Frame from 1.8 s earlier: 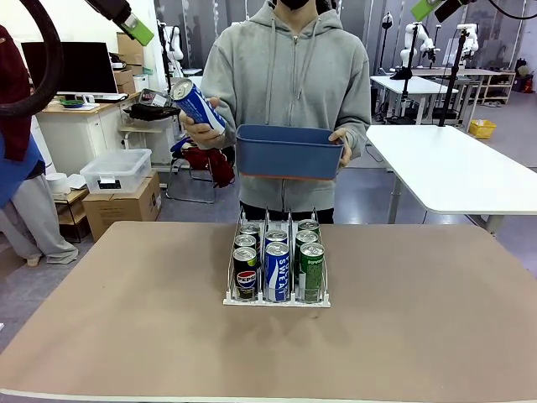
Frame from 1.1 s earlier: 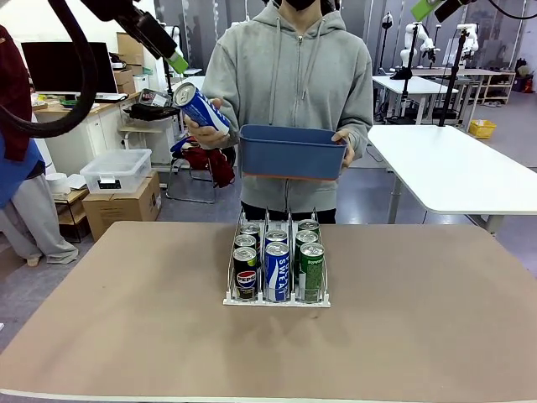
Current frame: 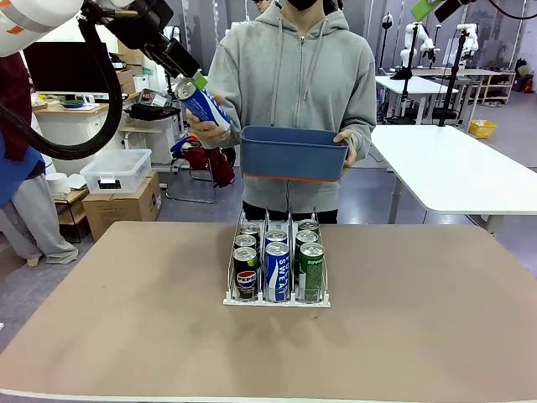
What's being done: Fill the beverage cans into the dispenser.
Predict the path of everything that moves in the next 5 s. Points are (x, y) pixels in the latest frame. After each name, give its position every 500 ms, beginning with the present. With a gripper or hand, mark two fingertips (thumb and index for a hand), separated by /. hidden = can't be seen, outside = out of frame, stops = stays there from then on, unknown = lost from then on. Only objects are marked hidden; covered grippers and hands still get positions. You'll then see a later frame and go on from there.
hand on the left: (218, 97)/(198, 121) (217, 96)/(197, 118) (215, 95)/(195, 117) (213, 93)/(193, 116) (213, 92)/(193, 115) (213, 92)/(193, 115) (211, 93)/(191, 116) (210, 94)/(191, 116) (210, 95)/(191, 117) (210, 87)/(177, 121) (218, 118)/(203, 152)
hand on the right: (335, 140)/(347, 165) (333, 140)/(346, 165) (333, 140)/(345, 165) (332, 140)/(344, 165) (333, 140)/(345, 165) (334, 139)/(346, 165) (334, 139)/(345, 164) (333, 139)/(344, 164) (332, 138)/(343, 163) (331, 136)/(342, 161) (320, 139)/(331, 164)
robot's left gripper: (201, 85)/(177, 72) (205, 84)/(180, 70) (206, 97)/(180, 81) (204, 101)/(178, 86) (204, 101)/(178, 86) (204, 104)/(185, 92) (198, 102)/(182, 93) stops

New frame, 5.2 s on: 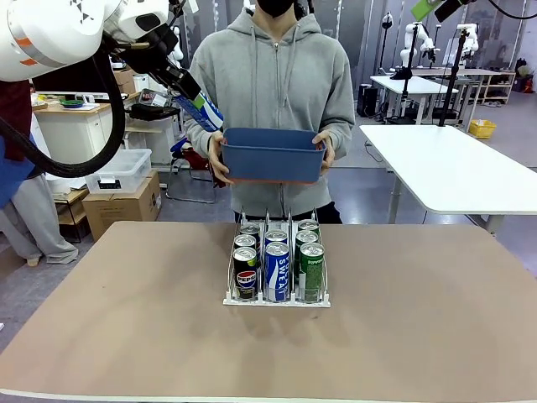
blue Pocari Sweat can: (196, 107) (196, 107) (193, 129) (180, 159) (181, 172) (184, 178) (228, 206) (253, 221) (263, 229) (268, 243) (272, 257)
hand on the left: (224, 141)/(227, 171) (227, 126)/(231, 160) (241, 128)/(237, 160) (243, 133)/(241, 164) (245, 137)/(243, 167) (243, 137)/(242, 167) outside outside outside outside outside
hand on the right: (313, 141)/(324, 167) (322, 135)/(332, 160) (331, 135)/(339, 162) (332, 135)/(341, 162) (333, 138)/(342, 164) (331, 138)/(340, 163) (330, 137)/(340, 163) (331, 136)/(341, 162) stops
robot's left gripper: (198, 104)/(183, 95) (198, 104)/(183, 95) (194, 127)/(179, 118) (186, 158)/(170, 145) (186, 169)/(172, 156) (189, 175)/(174, 163) (238, 204)/(221, 190) (266, 224)/(252, 207) (267, 226)/(253, 209) (280, 241)/(264, 225) (281, 255)/(264, 240)

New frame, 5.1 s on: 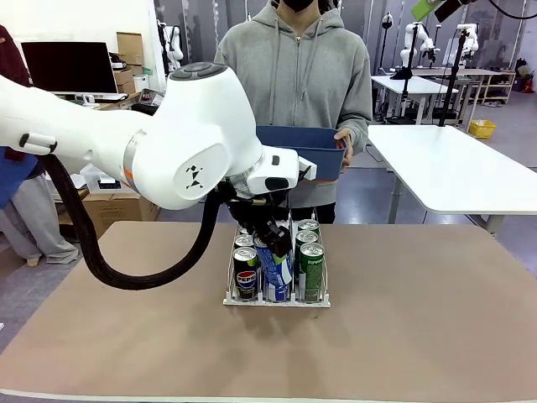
blue Pocari Sweat can: (273, 259) (276, 262) (277, 264) (267, 263) (268, 265) (279, 268) (277, 262) (277, 259) (279, 264) (279, 269) (278, 271)
blue Pocari Sweat can: (277, 272) (277, 272) (277, 272) (282, 270) (284, 269) (282, 266) (281, 262) (282, 258) hidden hidden hidden
robot's left gripper: (280, 258)/(263, 244) (283, 263)/(267, 249) (283, 266)/(267, 252) (274, 265)/(257, 251) (274, 266)/(257, 252) (288, 267)/(270, 254) (282, 261)/(266, 248) (285, 258)/(268, 246) (289, 263)/(273, 252) (289, 269)/(273, 258) (290, 271)/(272, 257)

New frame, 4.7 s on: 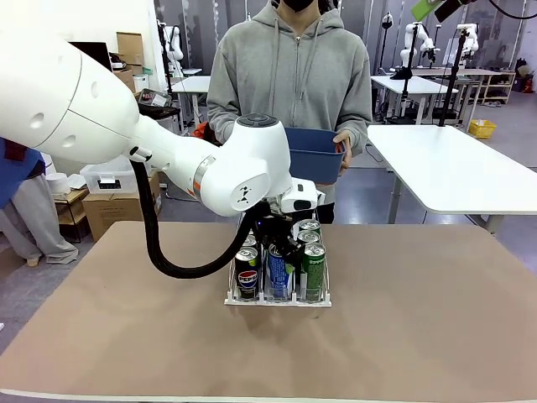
robot's left gripper: (289, 270)/(273, 259) (291, 267)/(270, 251) (294, 248)/(265, 229) (294, 251)/(265, 231) (295, 249)/(267, 229) (259, 205)/(240, 187) (212, 130)/(195, 117) (191, 58)/(170, 48) (189, 25)/(166, 16) stops

